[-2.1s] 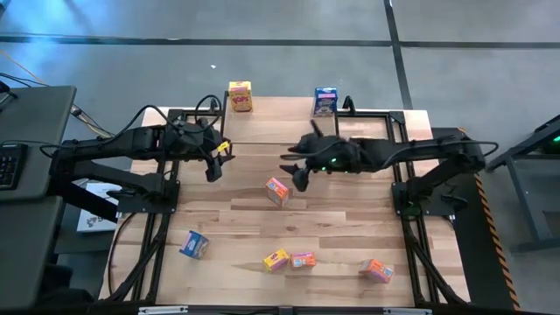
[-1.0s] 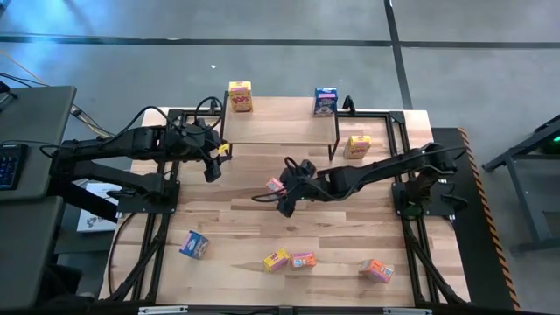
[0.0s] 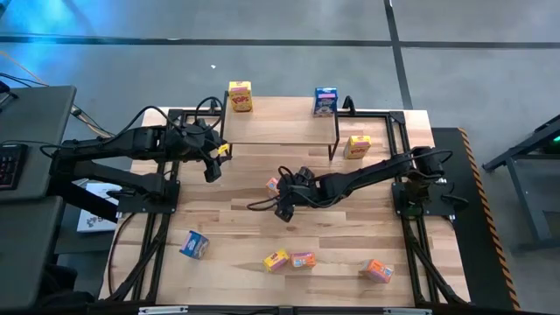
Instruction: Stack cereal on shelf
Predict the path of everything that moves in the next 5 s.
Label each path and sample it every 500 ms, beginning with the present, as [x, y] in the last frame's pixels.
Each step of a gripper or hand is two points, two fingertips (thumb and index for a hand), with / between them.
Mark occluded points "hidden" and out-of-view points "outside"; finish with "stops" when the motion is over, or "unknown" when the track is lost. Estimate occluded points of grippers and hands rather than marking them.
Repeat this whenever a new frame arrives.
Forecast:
orange cereal box: [277, 192] [277, 192] [277, 192] [272, 172] [267, 152] [267, 130] [283, 97] [285, 92] [285, 94] [285, 98] [285, 100]
human hand: outside outside outside outside outside outside [327, 312]/[325, 303] [330, 306]/[327, 292] stops
robot's left gripper: [227, 142]/[232, 156] [227, 142]/[232, 156] [227, 142]/[232, 156] [227, 142]/[232, 156] [224, 133]/[231, 146] [221, 128]/[229, 140] stops
robot's right gripper: [276, 199]/[285, 185] [277, 198]/[283, 187] [277, 197]/[282, 189] [273, 195]/[277, 185] [271, 173]/[273, 163] [276, 131]/[275, 120] [288, 102]/[288, 92] [291, 95]/[291, 85] [290, 99]/[289, 90] [290, 103]/[290, 94] [289, 104]/[289, 95]

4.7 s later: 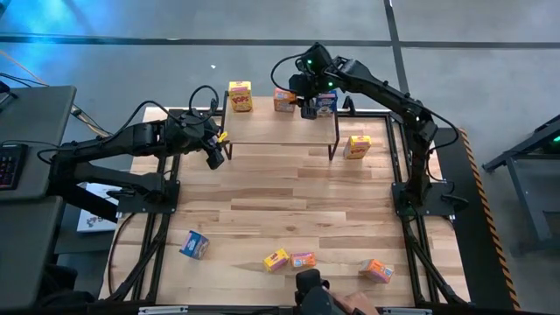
robot's right gripper: [290, 103]/[289, 94] [289, 104]/[288, 95] [288, 105]/[287, 95] [287, 104]/[287, 91] [287, 101]/[287, 87] [290, 94]/[291, 80] [297, 102]/[297, 87] [304, 139]/[301, 126] [304, 168]/[300, 154] [300, 198]/[295, 182] [291, 221]/[287, 203]

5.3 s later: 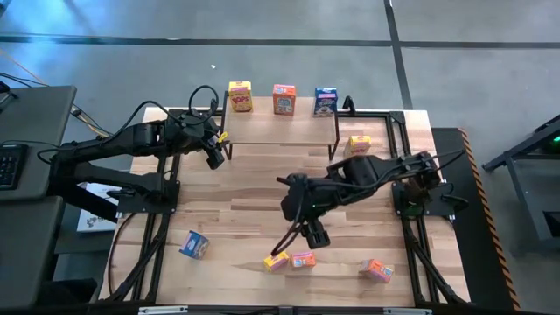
yellow cereal box: [277, 261] [277, 261] [277, 261] [277, 261] [277, 261] [276, 261] [275, 261] [274, 258] [269, 246] [263, 216] [263, 180]
robot's right gripper: [290, 231]/[285, 213] [284, 238]/[279, 219] [284, 254]/[277, 237] [281, 263]/[273, 246] [282, 265]/[275, 249] [281, 265]/[274, 249] [281, 264]/[275, 251] [279, 262]/[274, 252] [273, 249]/[269, 238] [268, 218]/[264, 207] [271, 182]/[268, 171]

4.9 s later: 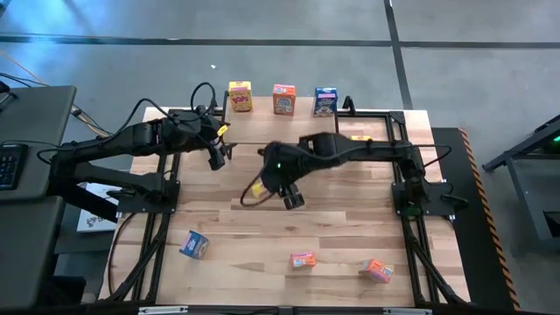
yellow cereal box: [263, 188] [267, 149] [268, 141] [267, 135] [267, 135] [267, 135] [267, 136] [268, 136] [267, 136] [264, 132] [258, 128]
robot's left gripper: [231, 125]/[237, 143] [239, 124]/[245, 143] [252, 126]/[257, 145] [259, 126]/[264, 145] [261, 128]/[264, 143] [261, 129]/[264, 142] [261, 131]/[264, 143] [262, 132]/[264, 142] [261, 131]/[263, 142] [257, 128]/[259, 138] [253, 121]/[255, 131]
robot's right gripper: [271, 190]/[267, 179] [274, 153]/[271, 142] [275, 138]/[274, 126] [272, 135]/[271, 124] [272, 135]/[271, 124] [272, 136]/[271, 124] [272, 136]/[271, 124] [272, 136]/[271, 124] [274, 139]/[272, 122] [278, 132]/[278, 112] [298, 137]/[297, 118]

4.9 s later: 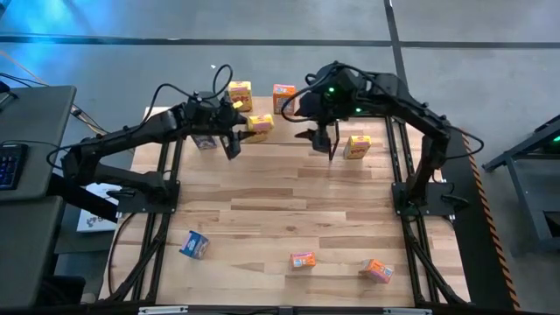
yellow cereal box: [259, 129] [253, 128] [245, 119] [240, 113] stops
robot's left gripper: [253, 122]/[255, 132] [248, 123]/[250, 132] [240, 113]/[241, 122] [236, 110]/[237, 118] stops
robot's right gripper: [295, 136]/[294, 116] [301, 143]/[301, 124] [300, 144]/[300, 124] [306, 140]/[307, 121] [307, 149]/[309, 131] [311, 153]/[314, 134] [314, 156]/[317, 138] stops

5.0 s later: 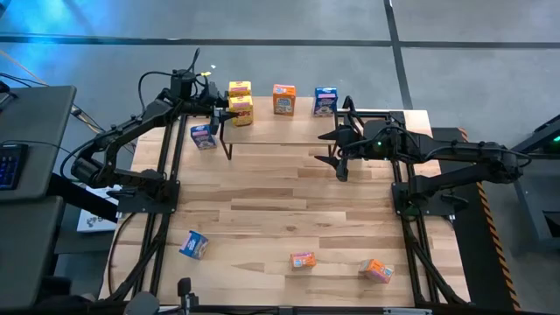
robot's left gripper: [237, 106]/[238, 114] [236, 105]/[238, 113] [237, 105]/[238, 114] [235, 102]/[238, 113] [231, 100]/[234, 112] [220, 93]/[225, 106] [240, 120]/[241, 136] [261, 148]/[263, 165] [285, 175]/[286, 192] [298, 207]/[299, 225] [302, 232]/[303, 249]

